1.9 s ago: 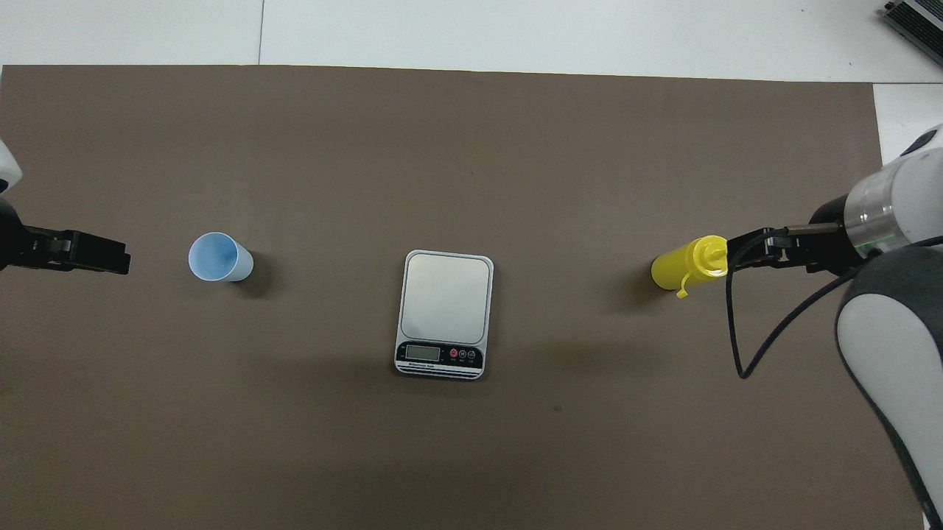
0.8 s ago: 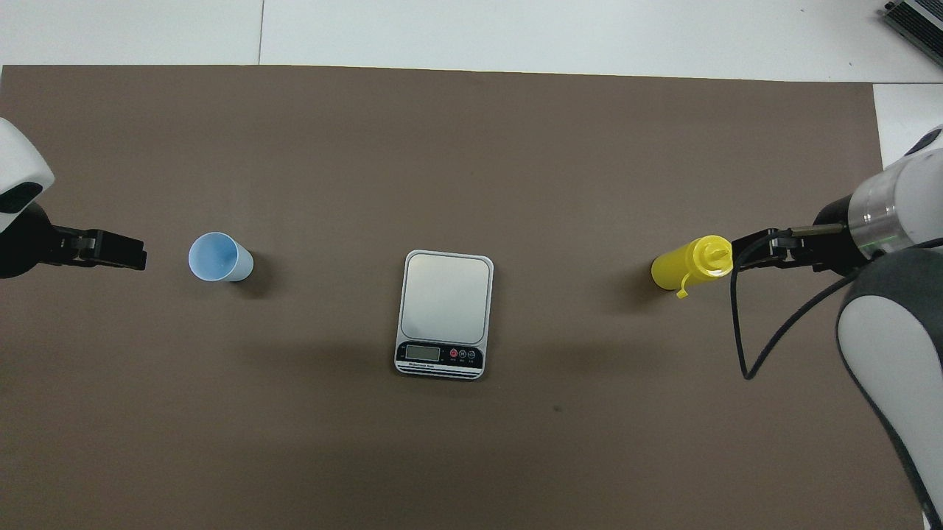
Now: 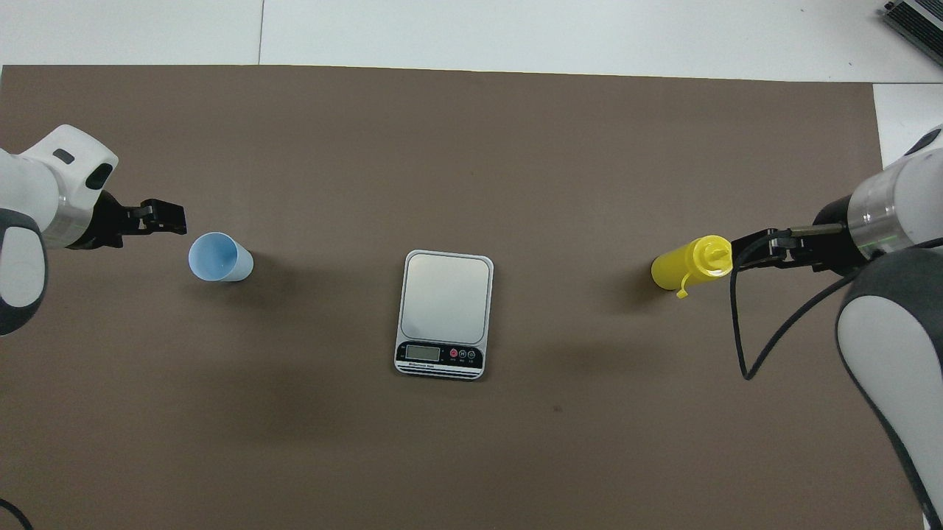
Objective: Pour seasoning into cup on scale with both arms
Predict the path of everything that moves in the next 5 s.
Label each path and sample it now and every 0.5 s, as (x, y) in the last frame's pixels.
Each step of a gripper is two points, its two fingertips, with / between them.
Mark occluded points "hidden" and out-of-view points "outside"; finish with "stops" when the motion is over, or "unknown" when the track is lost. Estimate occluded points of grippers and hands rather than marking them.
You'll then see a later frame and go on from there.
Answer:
blue cup: (221, 258) (221, 258) (221, 258) (223, 258) (204, 228) (271, 221) (383, 249) (433, 273) (446, 284) stops
robot's left gripper: (176, 225)/(116, 238) (203, 244)/(149, 263) (215, 254)/(168, 272) (214, 261)/(202, 265) (183, 236)/(181, 237) (250, 225)/(248, 226) (363, 250)/(361, 250) (417, 276)/(415, 276) (426, 287)/(425, 287) (439, 286)/(416, 289) (391, 242)/(331, 251)

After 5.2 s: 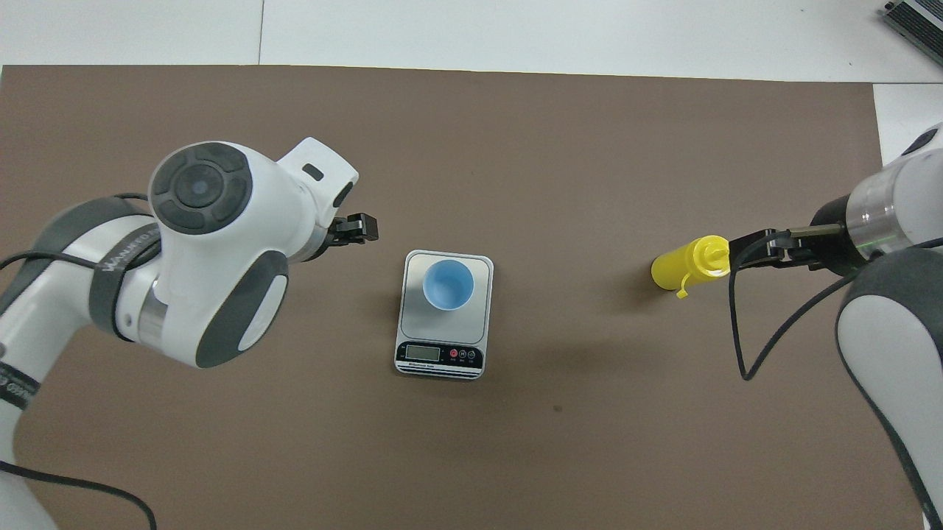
yellow squeeze bottle: (693, 264) (693, 264) (693, 264) (693, 264) (693, 264) (692, 264) (688, 262) (663, 251) (636, 242) (604, 249) (590, 251)
robot's left gripper: (350, 233)/(287, 241) (219, 239)/(146, 235) (135, 241)/(52, 241) (149, 250)/(70, 251) (120, 249)/(38, 246) (120, 250)/(37, 247) (120, 250)/(37, 247) (120, 250)/(37, 247) (120, 250)/(37, 247) (125, 256)/(43, 252) (113, 255)/(31, 252)
robot's right gripper: (810, 260)/(736, 261) (817, 247)/(749, 257) (818, 232)/(774, 261) (785, 236)/(762, 278) (739, 246)/(723, 292) (708, 252)/(693, 295) (684, 246)/(669, 287) (664, 235)/(652, 267) (630, 229)/(619, 258) (608, 239)/(597, 270) (588, 243)/(577, 276)

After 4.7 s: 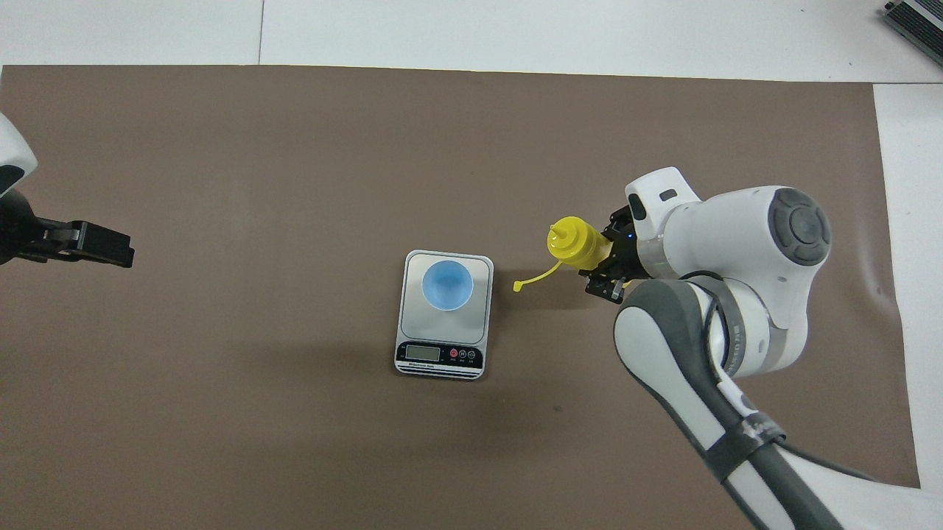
yellow squeeze bottle: (592, 252) (587, 250) (598, 243) (586, 234) (552, 229) (534, 231) (533, 235) (536, 232) (553, 226) (570, 235) (602, 229)
robot's left gripper: (121, 256)/(39, 252) (114, 255)/(33, 252) (118, 255)/(37, 251) (118, 255)/(36, 251) (114, 253)/(32, 249) (112, 251)/(30, 247) (108, 249)/(24, 245) stops
robot's right gripper: (595, 240)/(584, 272) (606, 239)/(595, 274) (607, 223)/(603, 261) (583, 207)/(589, 244) (542, 207)/(556, 242) (522, 211)/(540, 245) (522, 217)/(540, 250) (518, 216)/(537, 248) (544, 202)/(557, 237) (565, 215)/(568, 253) (620, 218)/(608, 254)

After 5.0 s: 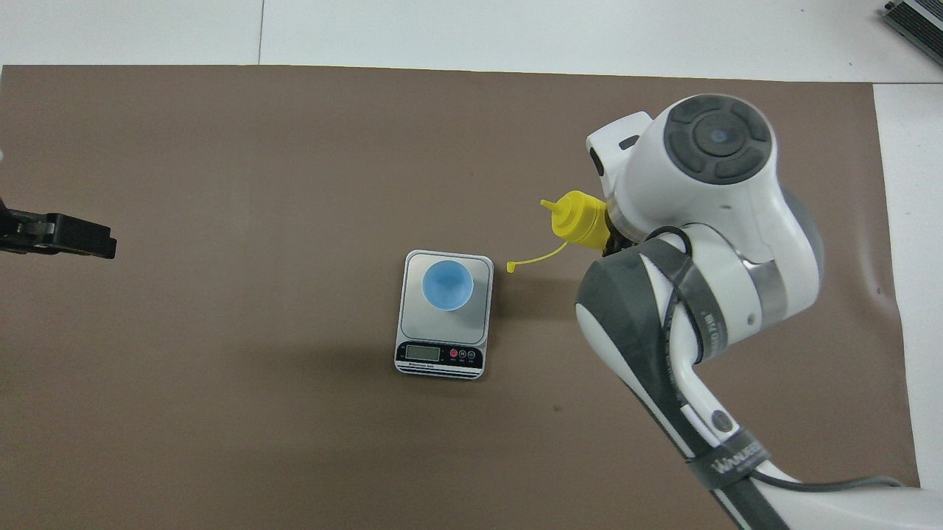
yellow squeeze bottle: (604, 228) (664, 205) (685, 221) (693, 250) (708, 263) (716, 269) stops
robot's right gripper: (623, 217)/(610, 253) (669, 195)/(656, 229) (682, 210)/(673, 242) (690, 241)/(682, 271) (699, 251)/(690, 279) (712, 240)/(697, 288) (730, 251)/(719, 301) (782, 248)/(770, 303) (768, 210)/(737, 264) (771, 193)/(712, 228) (788, 207)/(714, 211)

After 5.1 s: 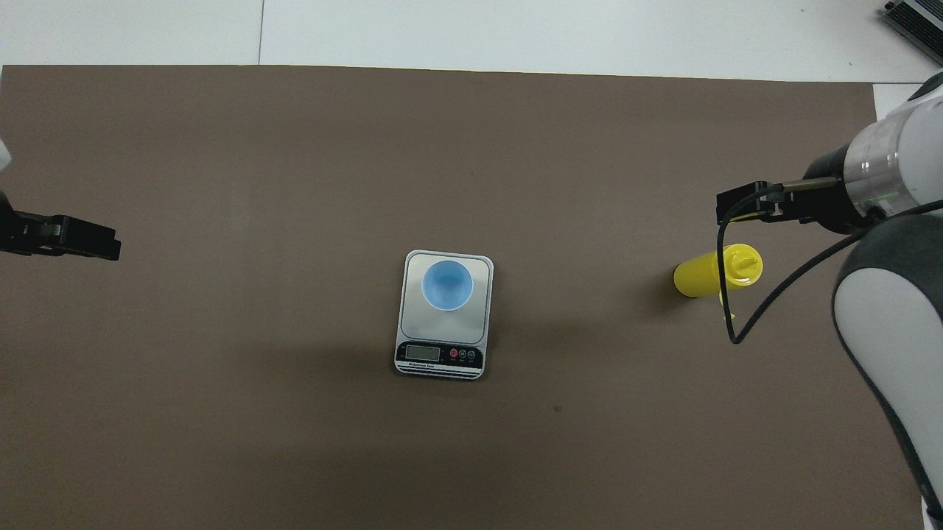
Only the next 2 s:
robot's right gripper: (801, 213)/(724, 215) (822, 242)/(744, 242) (810, 260)/(735, 257) (809, 261)/(734, 259) (810, 252)/(735, 249)

